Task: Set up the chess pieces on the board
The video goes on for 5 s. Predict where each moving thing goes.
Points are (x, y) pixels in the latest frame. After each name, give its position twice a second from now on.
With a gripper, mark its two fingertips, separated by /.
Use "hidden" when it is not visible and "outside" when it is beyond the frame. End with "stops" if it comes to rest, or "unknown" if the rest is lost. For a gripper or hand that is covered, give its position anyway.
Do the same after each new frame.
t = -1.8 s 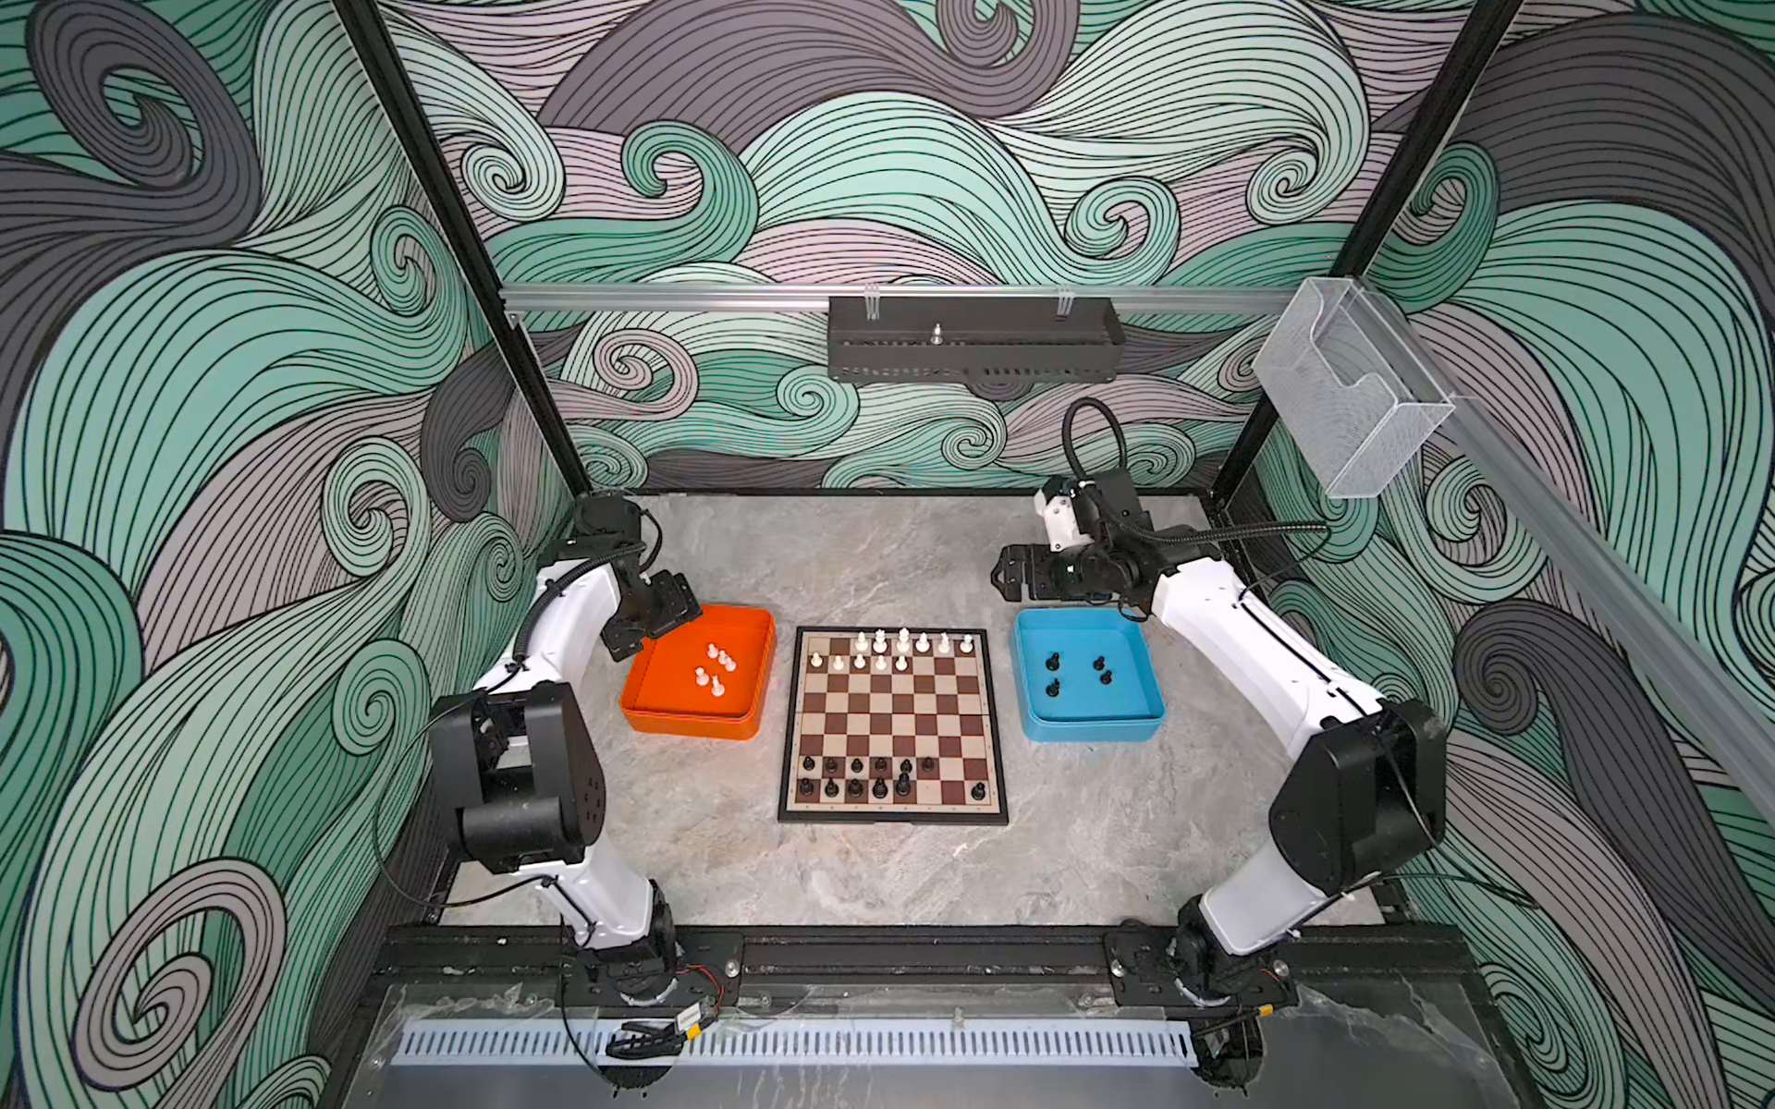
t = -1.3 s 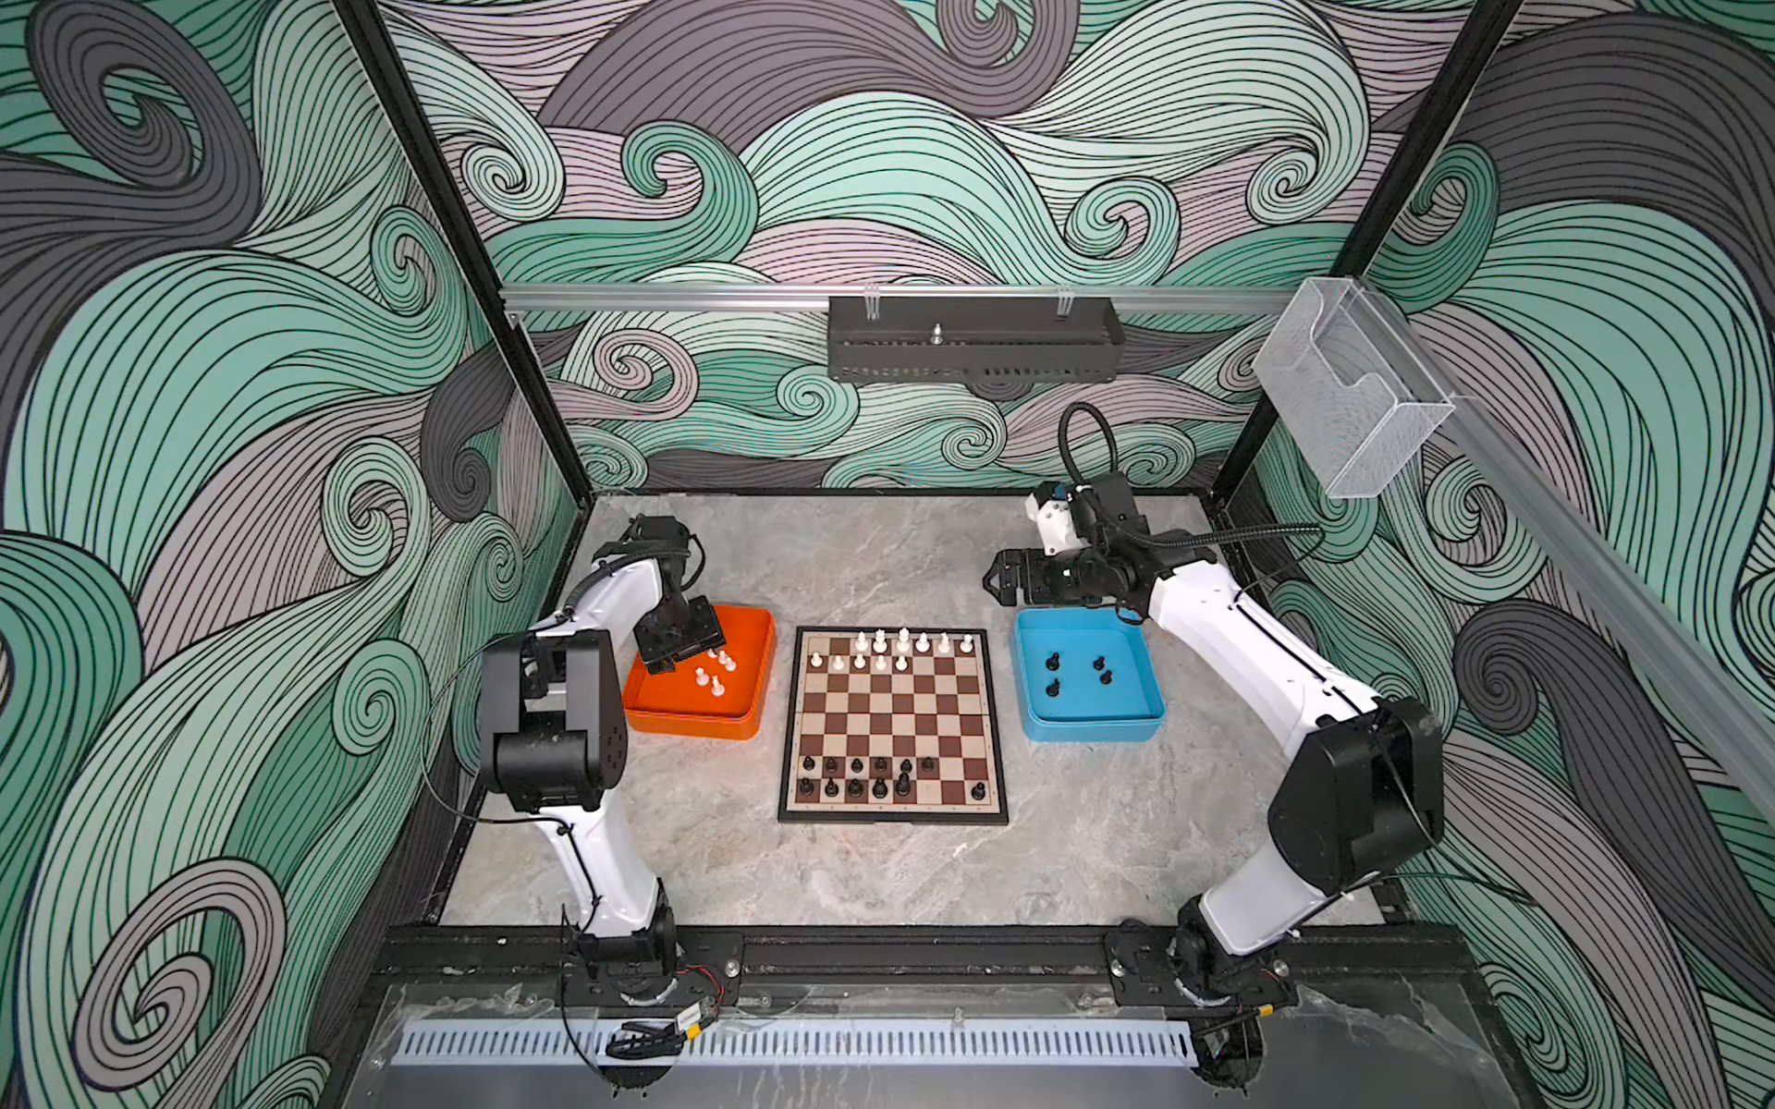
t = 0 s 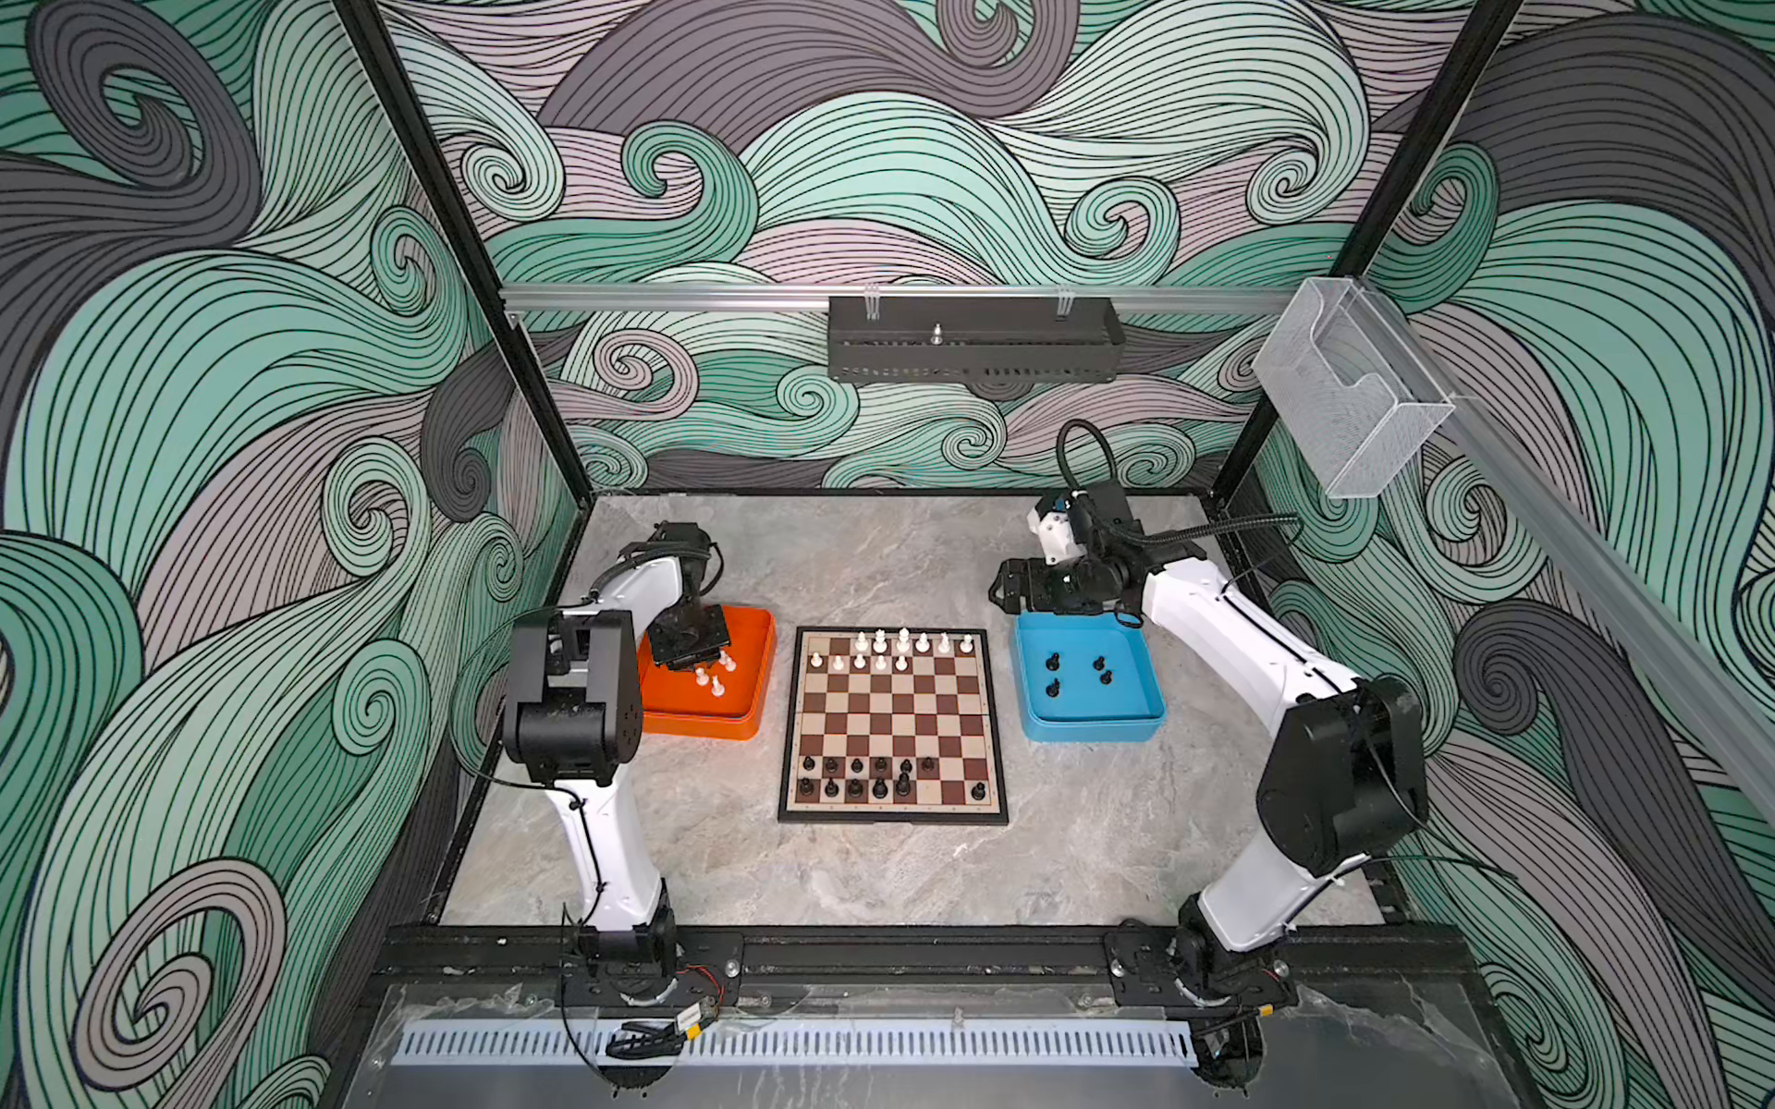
white chess piece: (702, 679) (702, 679) (702, 679) (702, 674) (733, 634) (786, 620) (811, 632) stops
robot's left gripper: (694, 670)/(709, 665) (694, 672)/(709, 668) (698, 674)/(707, 672) (697, 672)/(706, 670) (719, 624)/(727, 623) (792, 616)/(800, 616) (810, 624)/(818, 624) stops

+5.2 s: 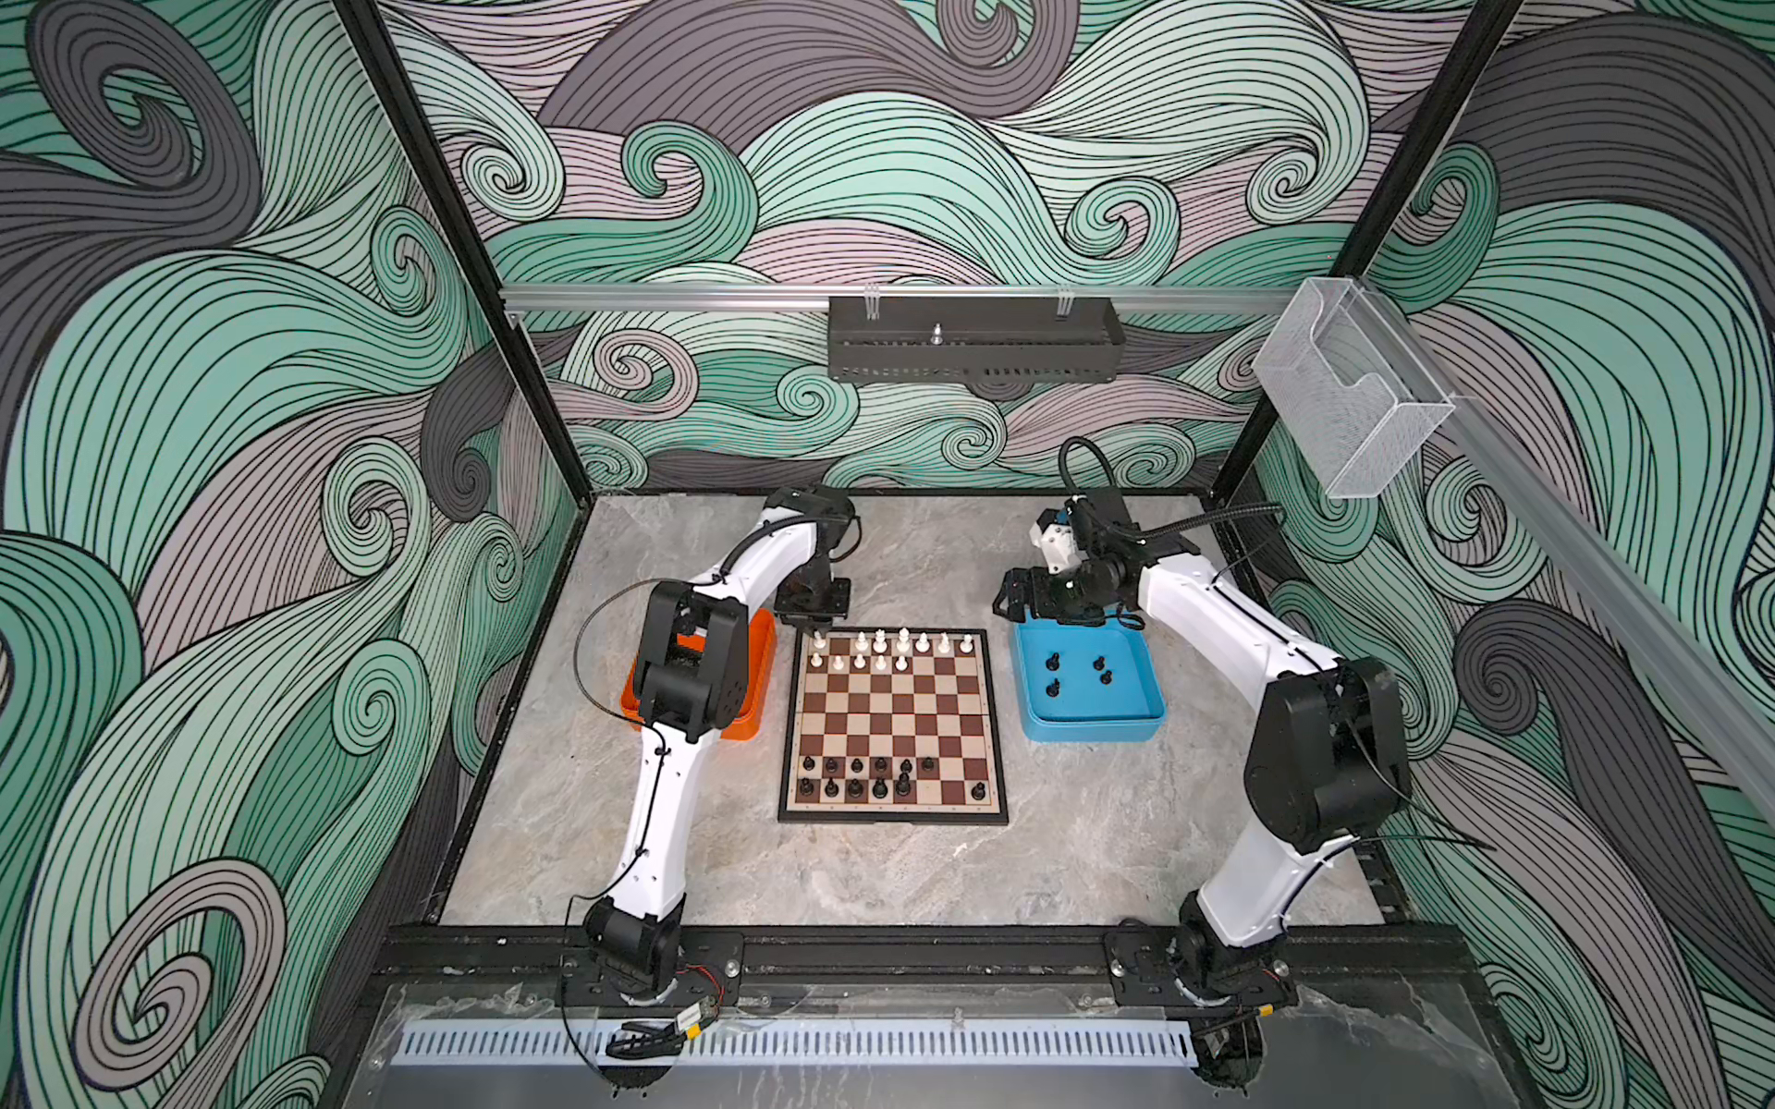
robot's left gripper: (816, 636)/(824, 636) (815, 637)/(823, 637) (811, 637)/(828, 639) (807, 635)/(836, 637) (763, 590)/(827, 590) (655, 678)/(722, 665) (679, 686)/(720, 677) (701, 682)/(730, 677) (707, 684)/(726, 680) (715, 682)/(719, 682) (714, 670)/(719, 669)

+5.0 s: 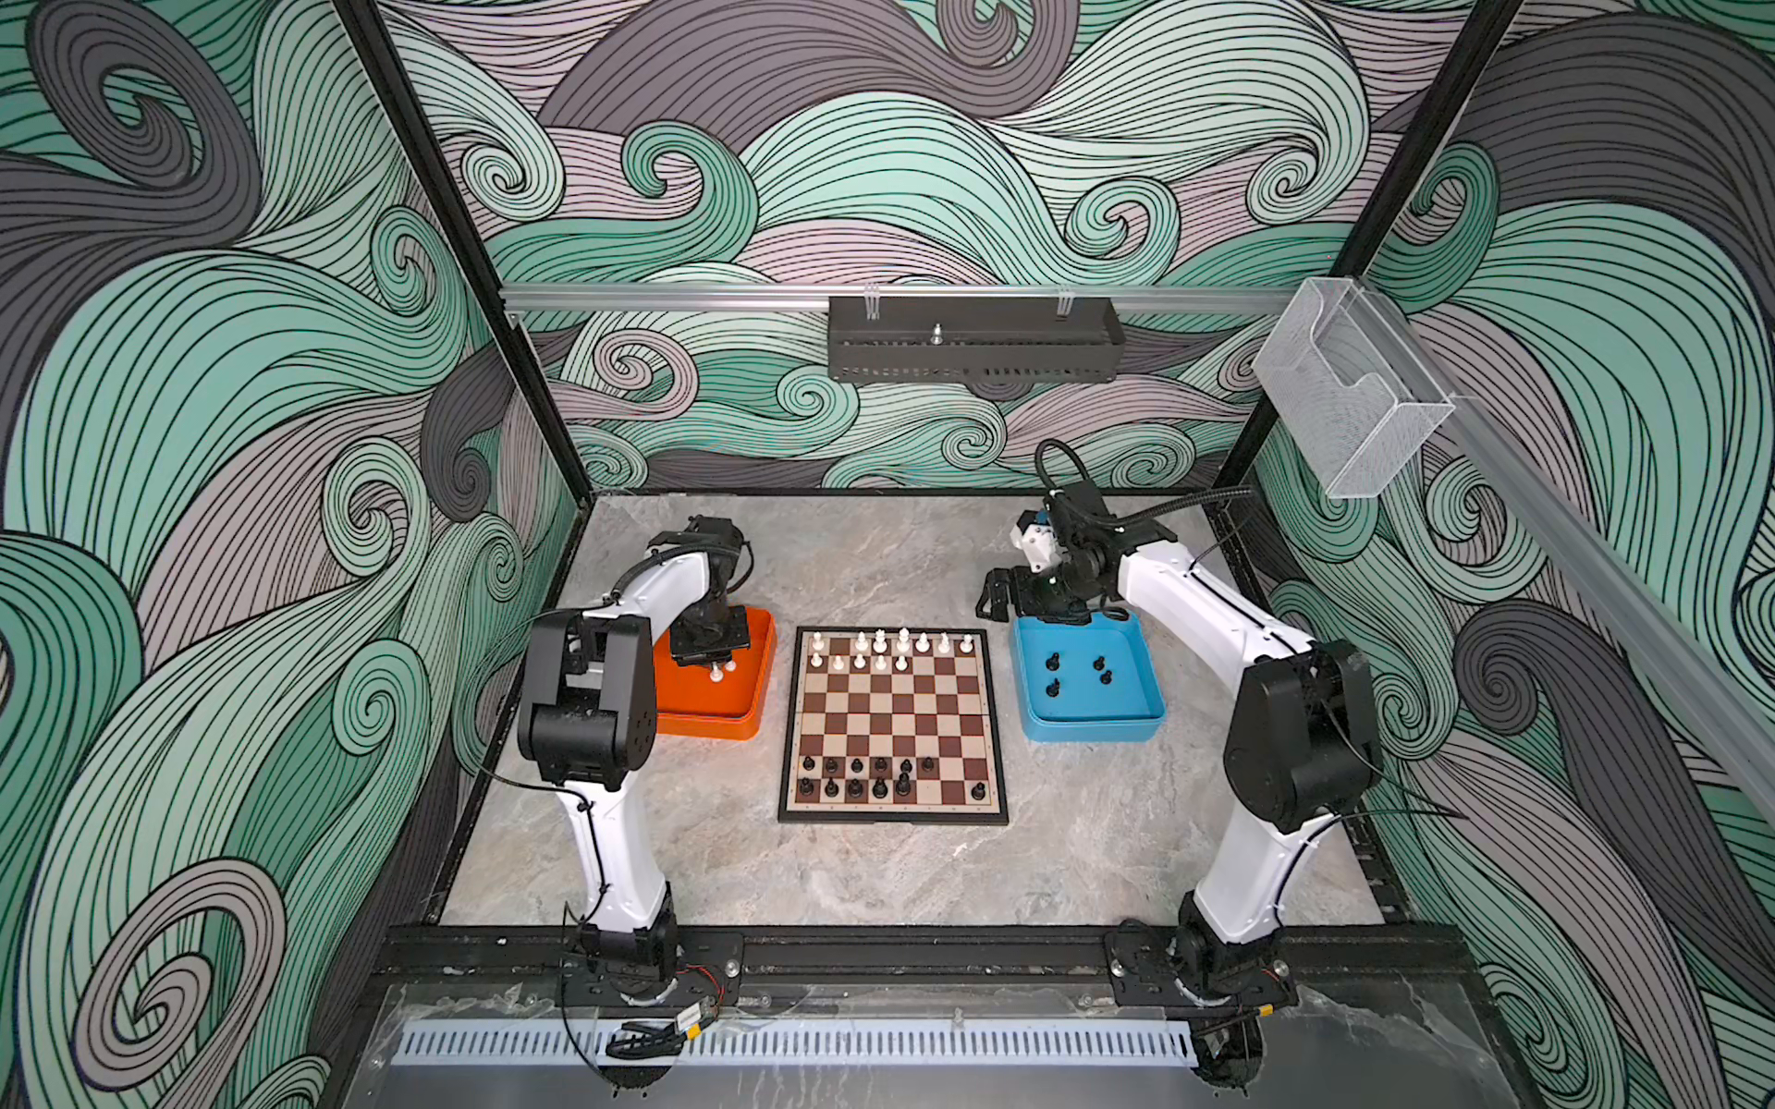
white chess piece: (716, 671) (782, 602) (816, 619) (832, 631) stops
robot's left gripper: (714, 667)/(718, 667) (778, 594)/(782, 594) (822, 627)/(826, 627) (833, 630)/(837, 630) (836, 630)/(840, 630) (838, 636)/(842, 636) (839, 638)/(843, 638) (837, 638)/(847, 638) (834, 636)/(852, 637) (832, 602)/(860, 603) (767, 575)/(834, 572)
robot's right gripper: (979, 612)/(1036, 615) (982, 611)/(1039, 614) (987, 615)/(1044, 620) (993, 615)/(1050, 620) (995, 617)/(1053, 623) (997, 616)/(1054, 623) (997, 617)/(1053, 623) (998, 616)/(1054, 623) (998, 616)/(1055, 623) (1004, 613)/(1063, 620) (1034, 592)/(1096, 605)

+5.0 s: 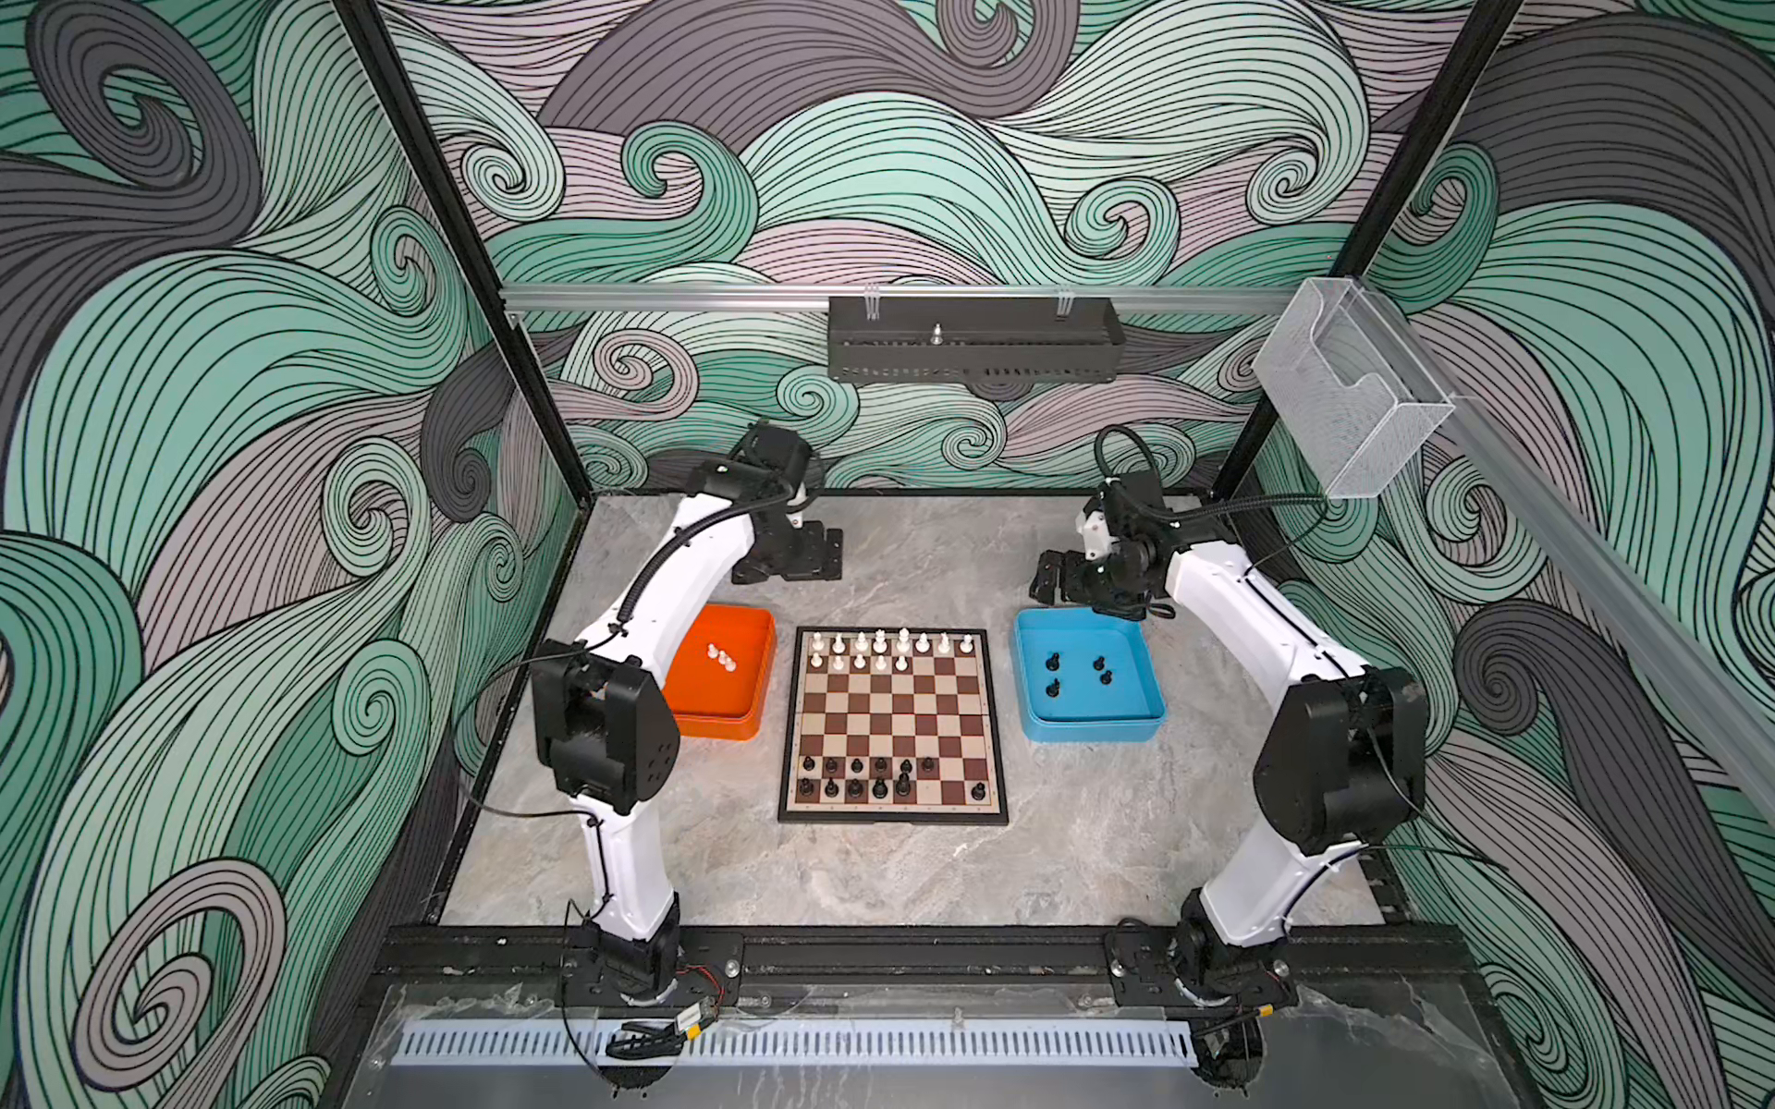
robot's left gripper: (768, 575)/(834, 571) (673, 620)/(735, 593) stops
robot's right gripper: (1033, 592)/(1096, 605) (1071, 619)/(1120, 631) (1049, 650)/(1087, 658) (1043, 655)/(1069, 660) (1044, 654)/(1062, 658) (1049, 659)/(1061, 661) (1050, 660)/(1066, 663) (1050, 647)/(1068, 649) (1050, 653)/(1069, 656) stops

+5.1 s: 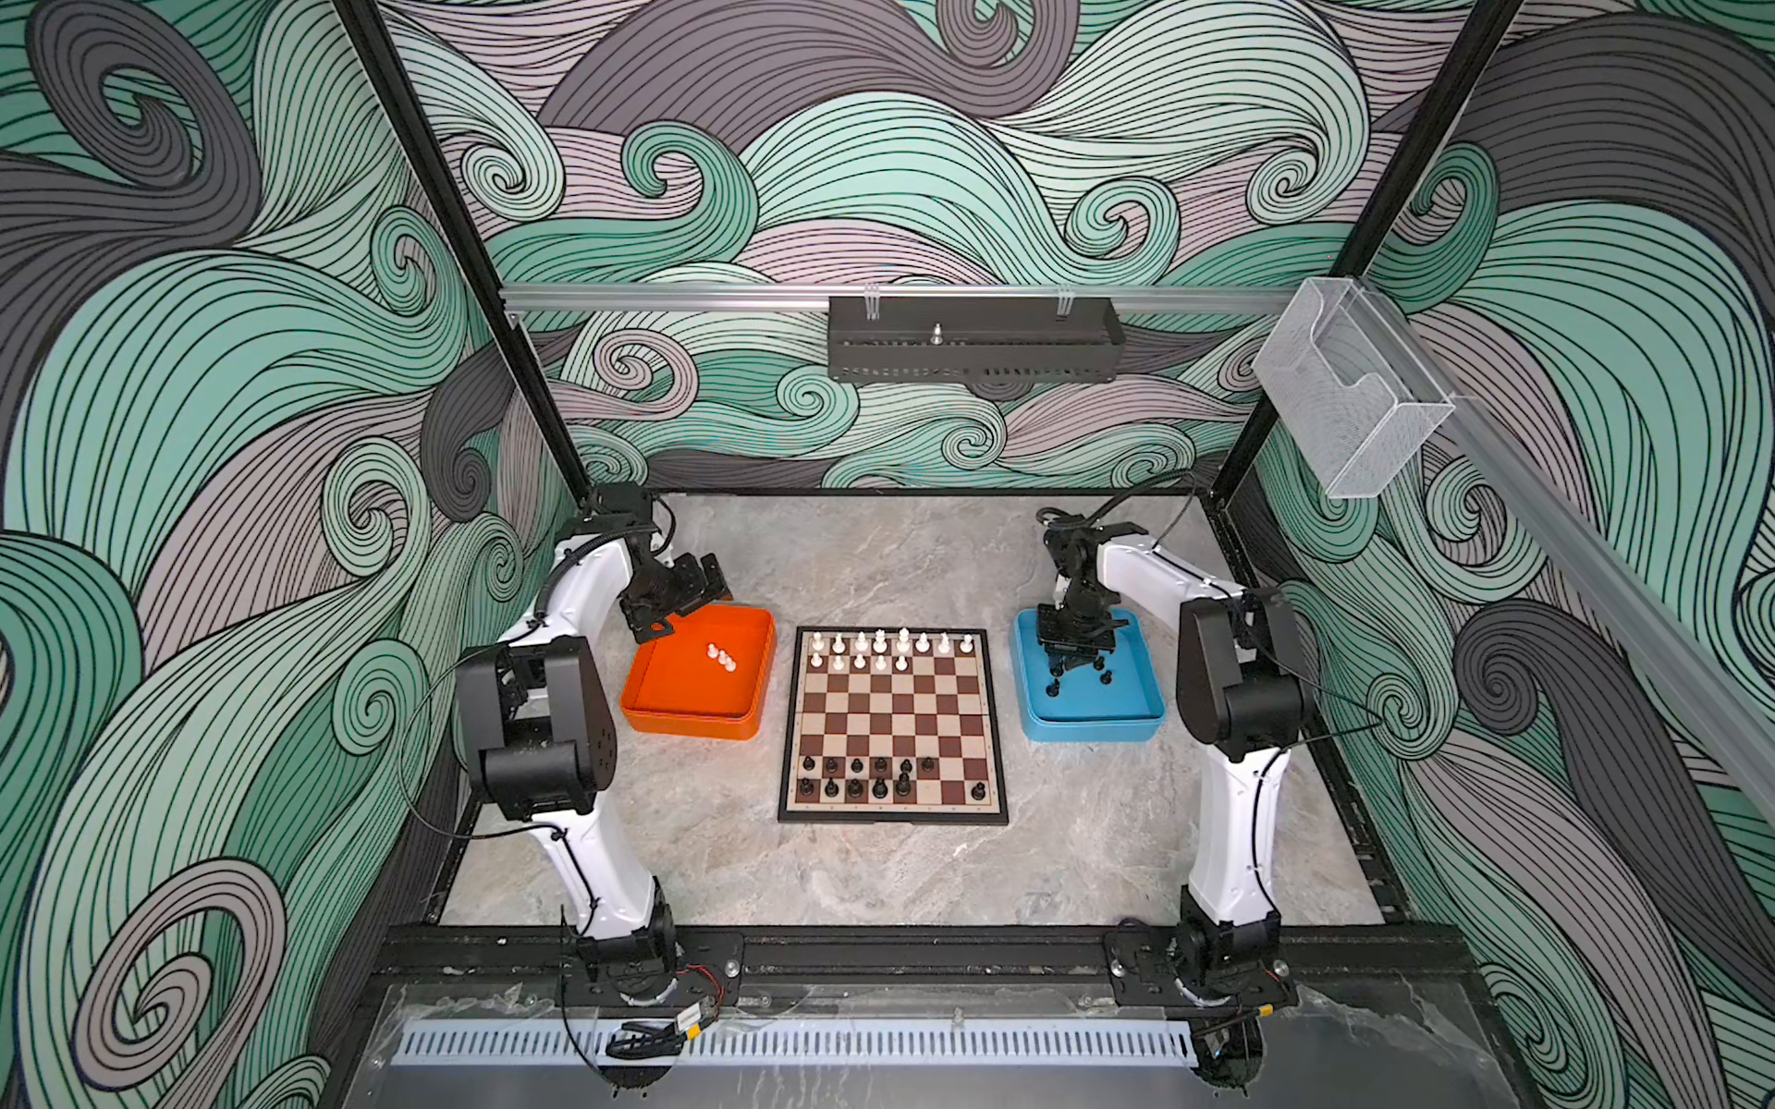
black chess piece: (1057, 668) (1057, 667) (1054, 659) (1024, 653) (944, 735) (924, 773) (927, 783) stops
robot's right gripper: (1052, 665)/(1066, 667) (1053, 665)/(1064, 667) (1054, 663)/(1060, 664) (1026, 637)/(1033, 636) (944, 736)/(952, 732) (923, 767)/(929, 763) (927, 781)/(934, 777) stops

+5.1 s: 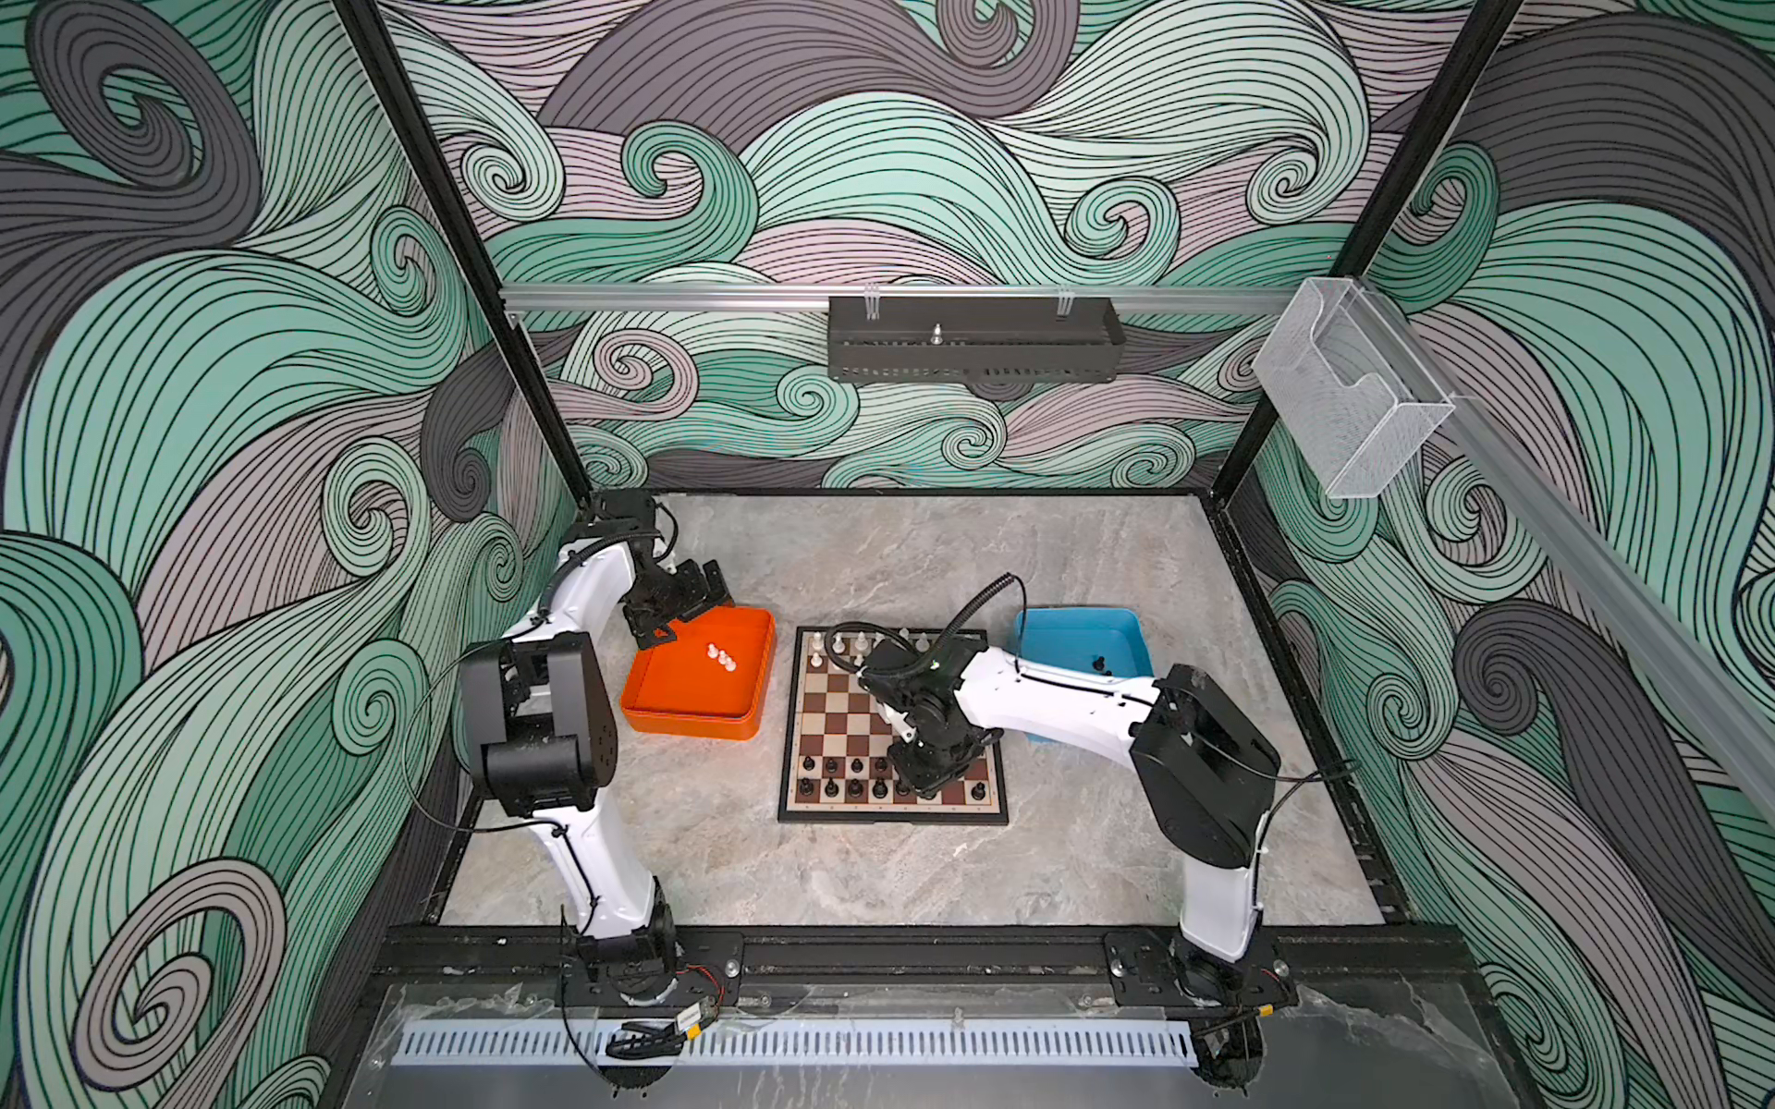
robot's left gripper: (676, 636)/(731, 603) (676, 636)/(731, 603) (676, 636)/(731, 603) (676, 636)/(731, 604) (693, 633)/(752, 608) (790, 604)/(852, 603) stops
robot's right gripper: (923, 790)/(932, 784) (922, 791)/(934, 784) (923, 782)/(940, 772) (921, 722)/(964, 705) (1017, 627)/(1087, 631) (1074, 633)/(1128, 647) (1052, 660)/(1091, 670) (1049, 680)/(1075, 684) (1052, 685)/(1071, 688) (1058, 686)/(1064, 687) (1059, 656)/(1065, 656)

